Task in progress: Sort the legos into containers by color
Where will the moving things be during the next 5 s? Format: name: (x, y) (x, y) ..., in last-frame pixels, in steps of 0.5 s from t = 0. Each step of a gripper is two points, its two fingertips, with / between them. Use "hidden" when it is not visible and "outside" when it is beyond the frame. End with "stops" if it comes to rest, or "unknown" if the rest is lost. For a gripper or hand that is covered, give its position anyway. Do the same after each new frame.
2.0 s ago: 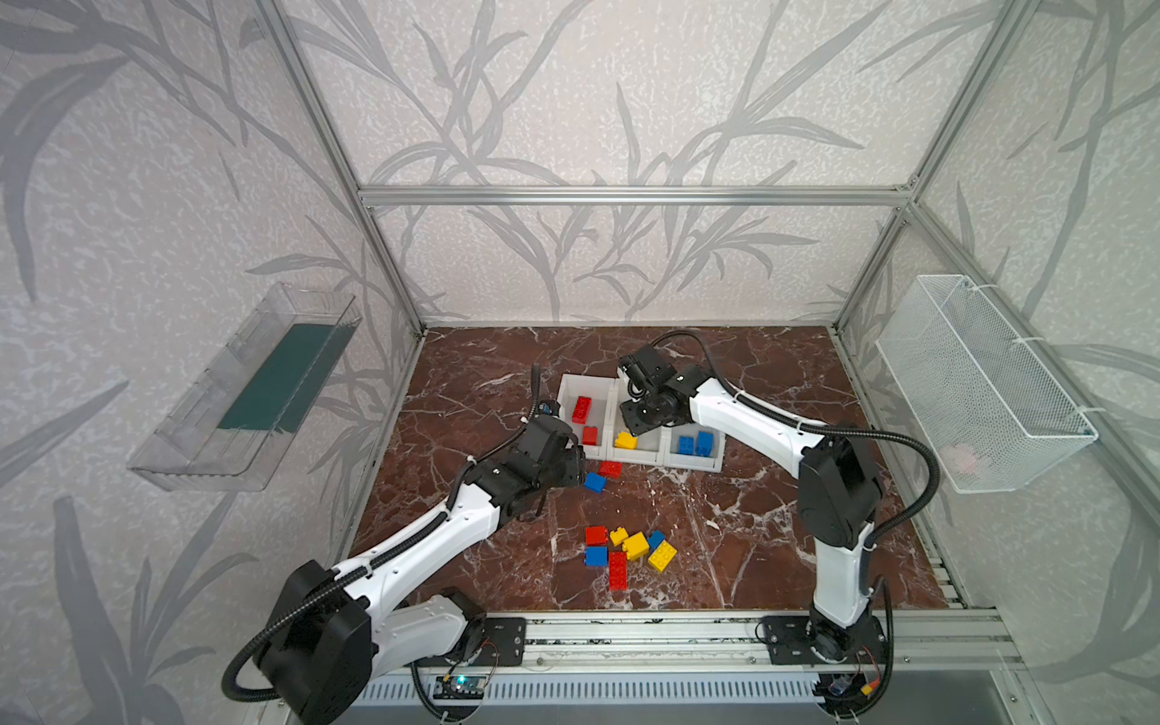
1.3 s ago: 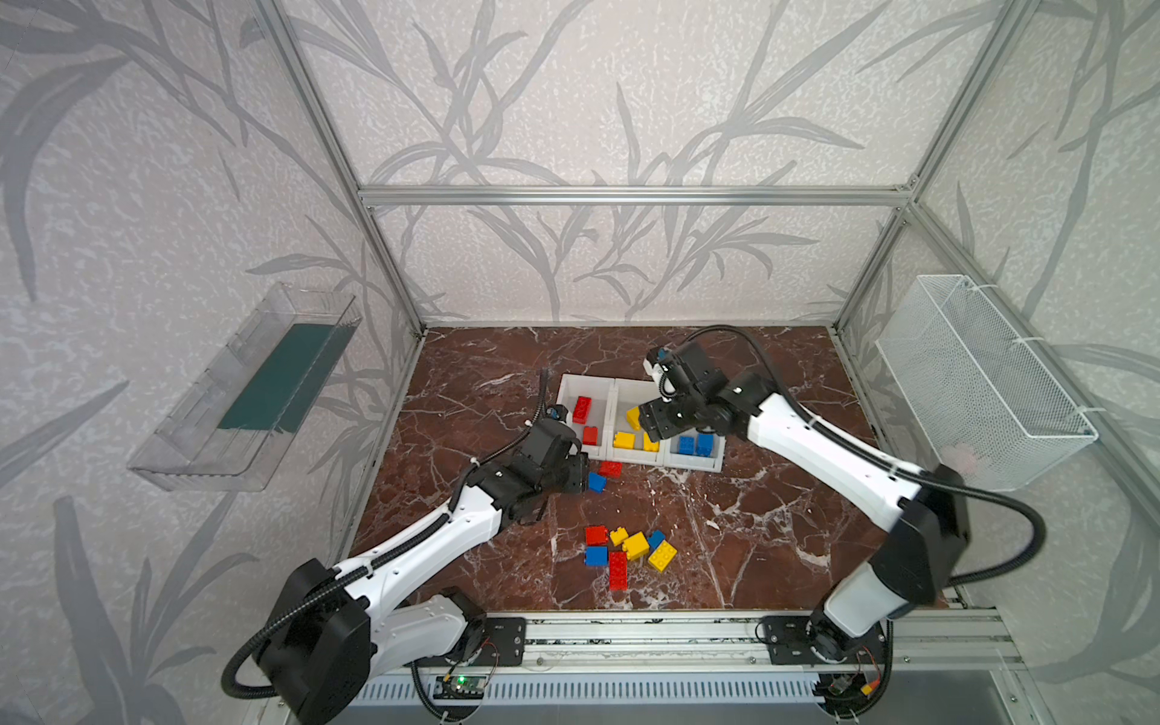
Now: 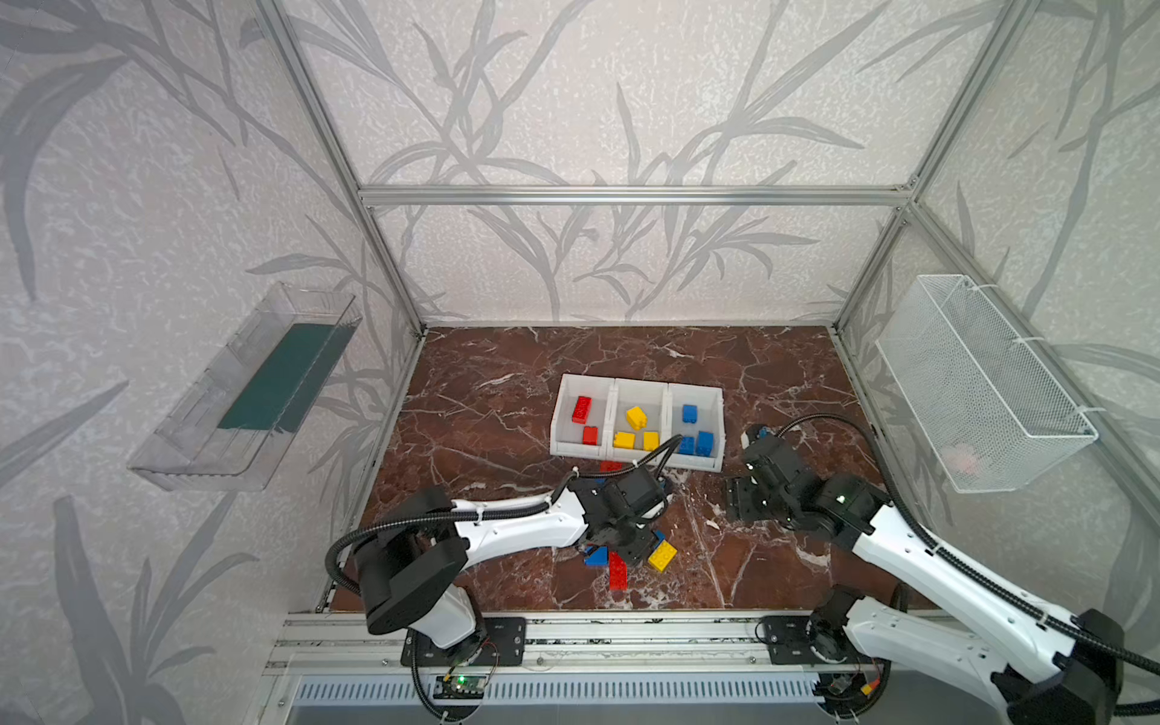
robot's left gripper: (630, 530)/(649, 551) (635, 537)/(650, 555) (639, 528)/(649, 539) (622, 433)/(634, 440) (620, 409)/(640, 419) (612, 411)/(635, 421) (582, 454)/(607, 463) (577, 480)/(602, 487) (583, 479)/(608, 487) (588, 481)/(603, 487) (600, 482)/(616, 488)

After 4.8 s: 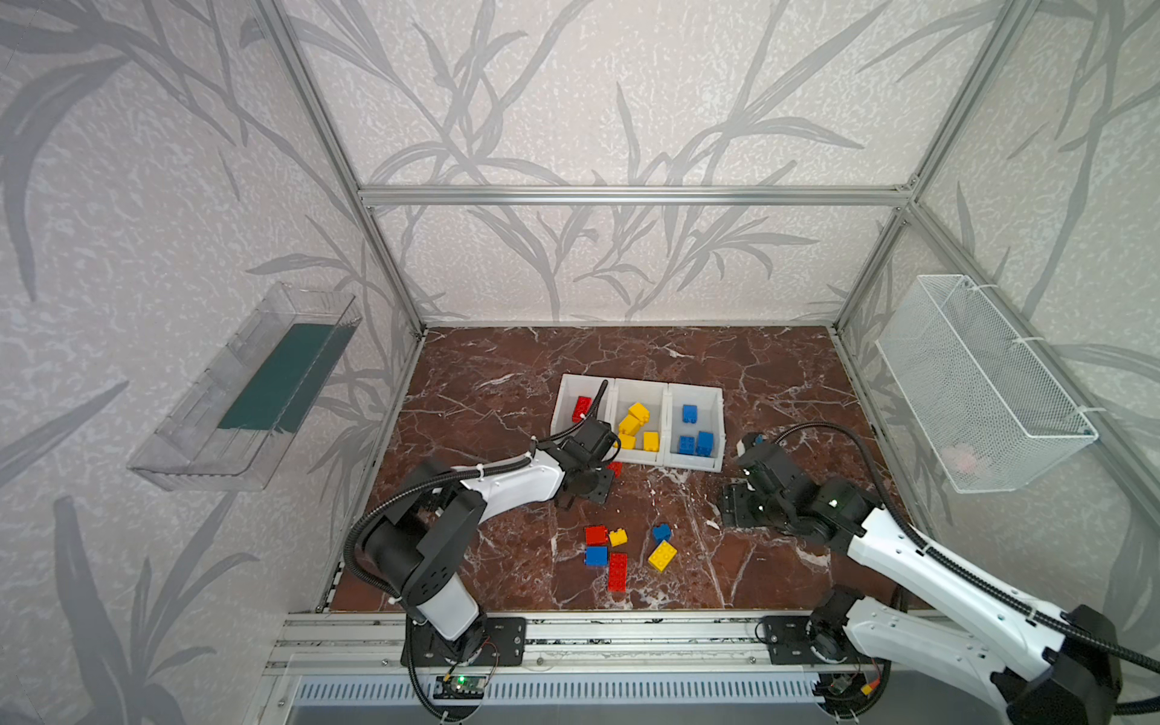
robot's left gripper: (589, 481)/(605, 487) (640, 460)/(656, 468) (689, 414)/(704, 422) (680, 412)/(702, 424) (625, 410)/(649, 419) (566, 442)/(593, 446) (550, 456)/(578, 458) (547, 460)/(575, 460) (546, 462)/(574, 462) (547, 469)/(575, 469) (545, 474)/(572, 473)
robot's right gripper: (717, 501)/(753, 499) (727, 498)/(764, 497) (738, 501)/(775, 500) (744, 504)/(782, 504) (731, 508)/(766, 507) (677, 531)/(709, 520) (654, 539)/(685, 527) (651, 544)/(668, 536) (657, 531)/(670, 525) (699, 433)/(712, 430) (686, 407)/(710, 403)

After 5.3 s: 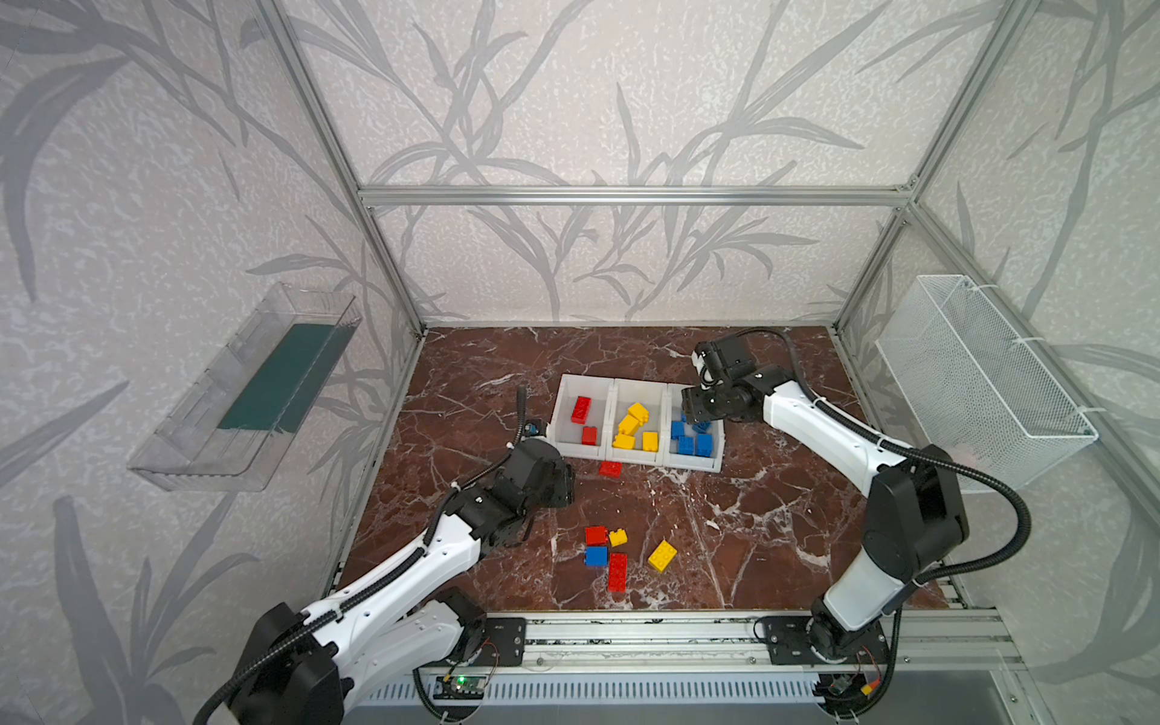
square red lego brick: (596, 535) hidden hidden hidden hidden hidden hidden hidden hidden (578, 437) hidden
robot's left gripper: (545, 474)/(573, 473) (566, 489)/(593, 492) (581, 526)/(608, 531) (584, 530)/(608, 533) (575, 528)/(597, 532) (576, 530)/(601, 536) (581, 531)/(599, 536) (577, 464)/(595, 468) (573, 413)/(590, 416) (566, 412)/(592, 416) (547, 430)/(575, 432)
robot's right gripper: (683, 408)/(711, 404) (691, 426)/(719, 424) (707, 456)/(736, 455) (715, 466)/(745, 466) (719, 473)/(749, 474) (719, 475)/(750, 476) (720, 478)/(751, 480) (720, 478)/(751, 480) (724, 476)/(755, 478) (726, 476)/(757, 478) (705, 506)/(735, 501)

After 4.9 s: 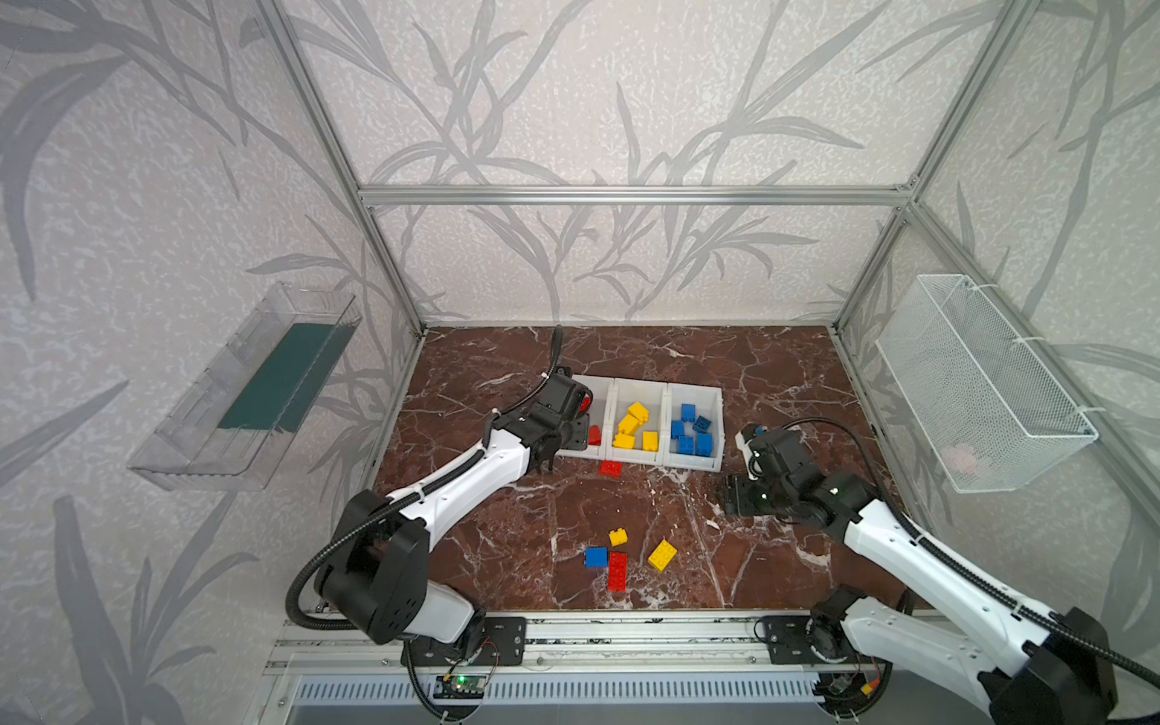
large yellow lego brick: (663, 555) (663, 555) hidden hidden hidden hidden hidden hidden hidden (645, 424) (645, 424)
robot's left gripper: (553, 424)/(580, 426) (531, 451)/(560, 450) (528, 457)/(557, 455) (528, 459)/(557, 457) (527, 460)/(556, 458) (521, 467)/(550, 463) (518, 474)/(547, 469) (523, 476)/(552, 471) (541, 481)/(570, 479) (593, 506)/(618, 517) (613, 520)/(635, 535)
robot's right gripper: (715, 494)/(744, 493) (676, 562)/(703, 543) (657, 571)/(682, 548) (650, 565)/(667, 550) (642, 548)/(659, 532) (614, 432)/(630, 420) (622, 427)/(647, 412) (624, 428)/(649, 413) (642, 433)/(670, 420) (684, 460)/(717, 452) (698, 468)/(732, 463)

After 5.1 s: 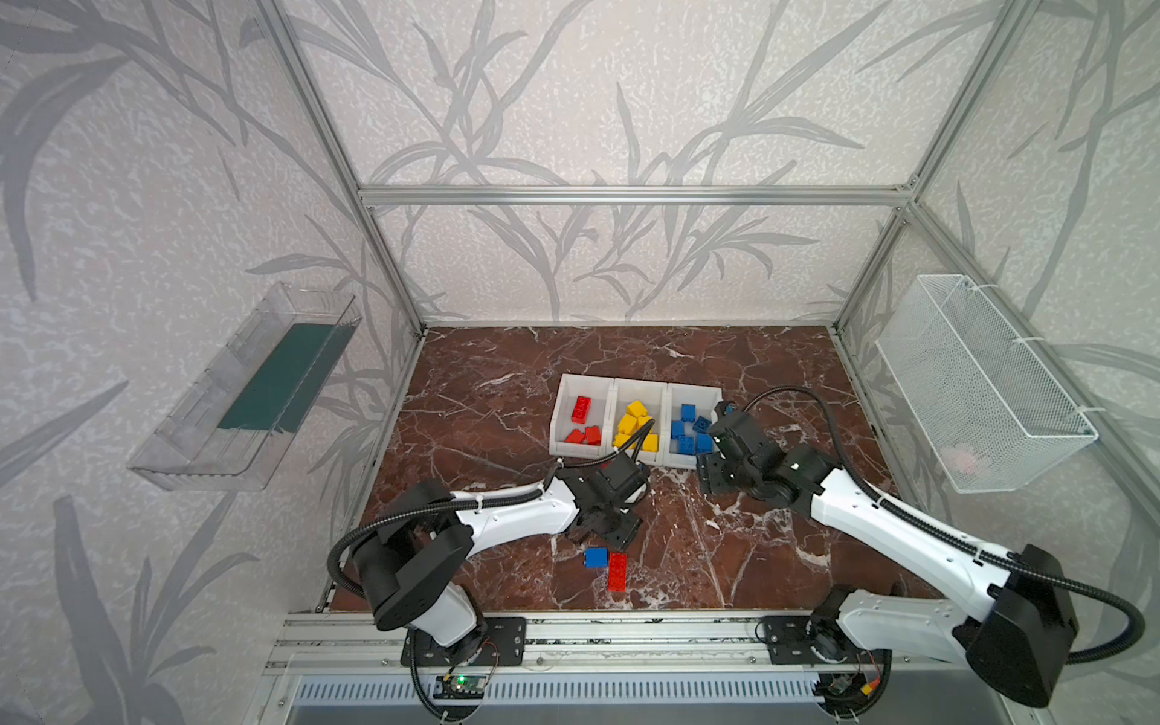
robot's left gripper: (614, 521)/(635, 537) (615, 529)/(629, 543) (615, 524)/(623, 531) (628, 429)/(637, 433) (624, 424)/(633, 428) (622, 422)/(643, 430) (572, 428)/(596, 431) (520, 456)/(547, 453) stops
robot's right gripper: (698, 468)/(732, 463) (700, 471)/(734, 467) (701, 471)/(735, 467) (710, 471)/(745, 468) (720, 479)/(756, 477) (720, 480)/(755, 478) (682, 512)/(712, 495) (631, 593)/(642, 553) (608, 600)/(615, 559) (607, 595)/(613, 554) (611, 596)/(613, 549)

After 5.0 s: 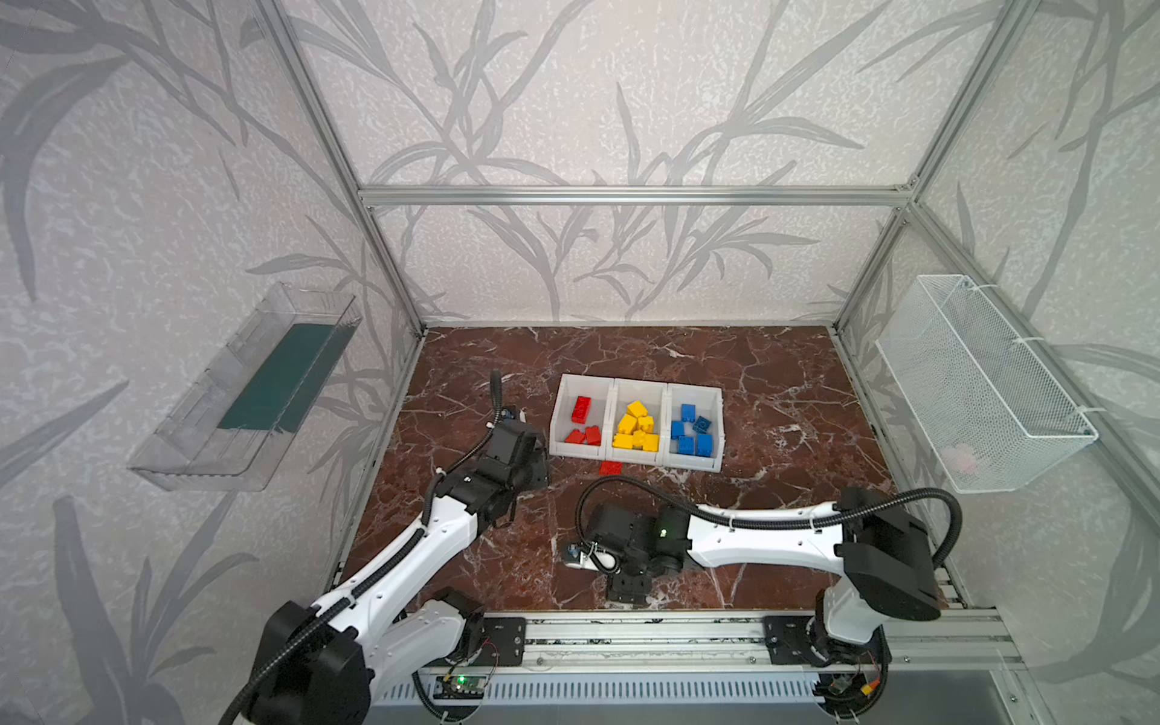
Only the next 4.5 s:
robot's left gripper: (517, 463)/(544, 459) (514, 464)/(542, 459) (514, 465)/(542, 460) (514, 465)/(542, 460) (512, 472)/(540, 466) (515, 481)/(542, 476) (520, 491)/(547, 486) (549, 529)/(580, 527) (573, 546)/(607, 546) (575, 556)/(608, 557)
robot's right gripper: (611, 596)/(613, 549) (617, 593)/(614, 546) (610, 585)/(608, 549) (614, 568)/(616, 535) (595, 441)/(607, 413) (571, 426)/(587, 396) (586, 401)/(610, 372) (665, 450)/(697, 428) (679, 457)/(713, 438) (685, 460)/(718, 442)

